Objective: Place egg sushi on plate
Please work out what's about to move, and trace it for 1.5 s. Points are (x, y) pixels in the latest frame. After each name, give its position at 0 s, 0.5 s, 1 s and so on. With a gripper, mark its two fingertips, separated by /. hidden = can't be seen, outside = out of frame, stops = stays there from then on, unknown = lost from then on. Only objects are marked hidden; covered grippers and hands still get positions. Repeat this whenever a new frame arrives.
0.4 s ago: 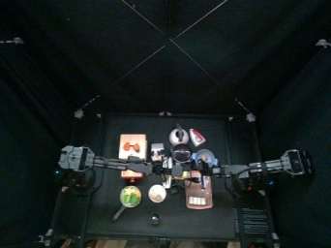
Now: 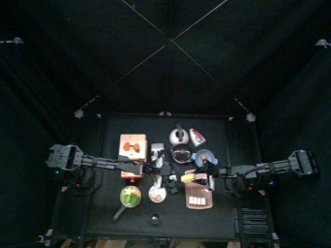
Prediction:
yellow egg sushi: (188, 178) (192, 181) stops
robot's left gripper: (176, 170)/(174, 182) (166, 171)/(164, 183) (162, 171)/(160, 183) (160, 170)/(158, 183)

